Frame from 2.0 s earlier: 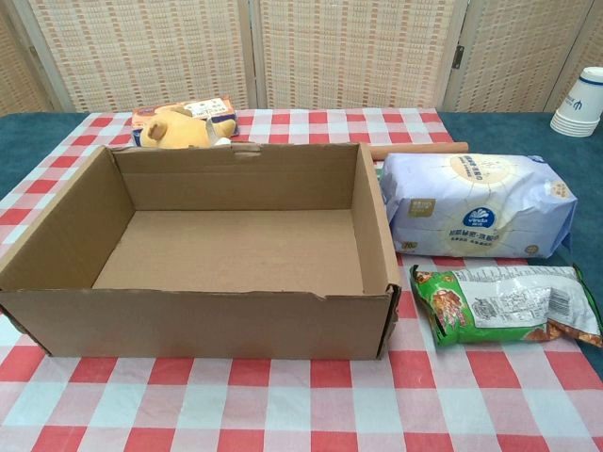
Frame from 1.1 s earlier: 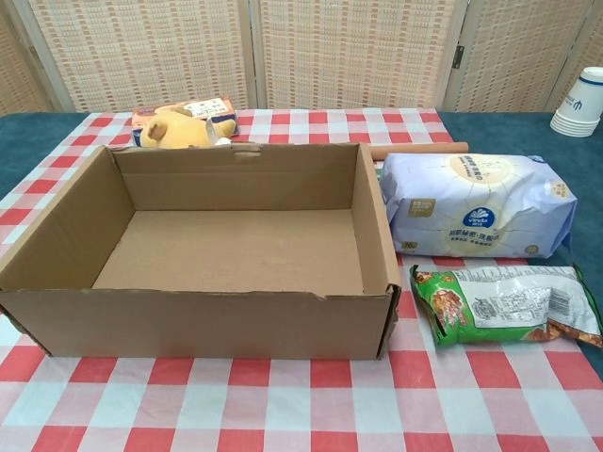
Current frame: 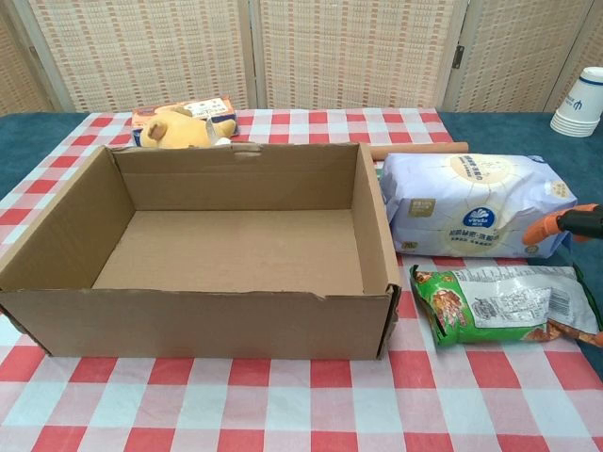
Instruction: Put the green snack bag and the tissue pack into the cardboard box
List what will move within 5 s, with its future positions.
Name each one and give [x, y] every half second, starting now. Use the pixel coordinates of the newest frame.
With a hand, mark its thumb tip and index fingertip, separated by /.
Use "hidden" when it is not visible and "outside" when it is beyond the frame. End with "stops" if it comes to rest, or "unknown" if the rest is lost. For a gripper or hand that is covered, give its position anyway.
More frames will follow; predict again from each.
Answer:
green snack bag: [507, 305] [507, 305] [507, 305] [513, 310] [515, 303] [520, 282] [514, 257] [484, 133] [293, 127] [285, 255] [285, 255]
robot hand with orange fingertips: [594, 340]/[525, 240] [571, 347]/[505, 259] [560, 347]/[502, 267] [553, 341]/[517, 284] [541, 316]/[549, 295] [548, 293]/[589, 283] [554, 279]/[601, 267] [523, 152]/[595, 130] [314, 137]/[361, 114] [306, 199]/[231, 89] [450, 162]/[371, 47]

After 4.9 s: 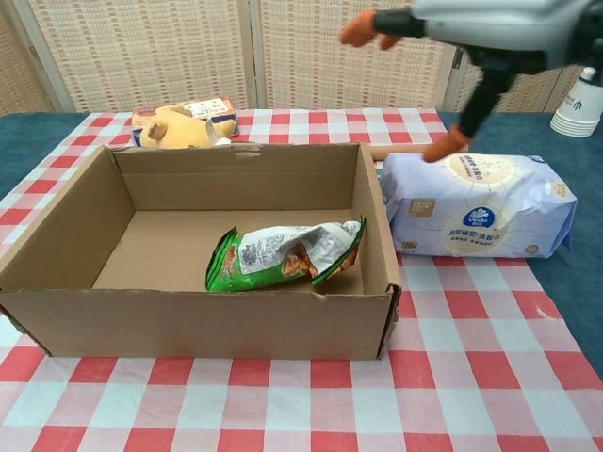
lavender tissue pack: [478, 205] [478, 205] [478, 205] [478, 205] [478, 205] [483, 209] [500, 158] [474, 55] [318, 52] [220, 119] [183, 184]
robot hand with orange fingertips: [425, 157]/[342, 39] [551, 183]/[485, 82] [517, 205]/[462, 113] [493, 219]/[439, 135] [480, 229]/[430, 147] [478, 228]/[442, 156] [498, 178]/[467, 96] [470, 78]/[448, 0] [324, 71]/[293, 6] [233, 149]/[203, 35] [229, 163]/[180, 27]

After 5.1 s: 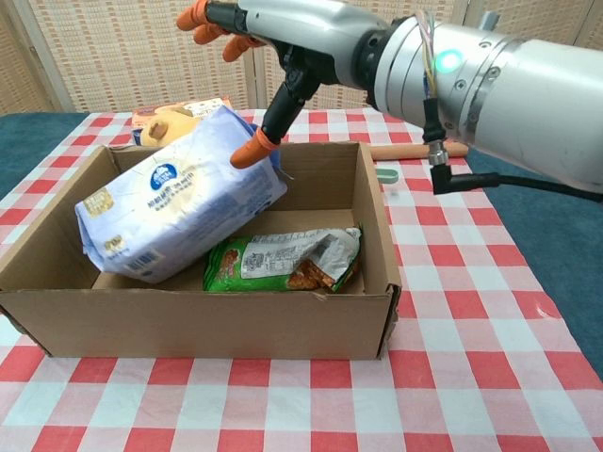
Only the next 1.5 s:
lavender tissue pack: [179, 197] [195, 211] stops
robot hand with orange fingertips: [233, 162]/[179, 24] [343, 73]/[297, 0] outside outside

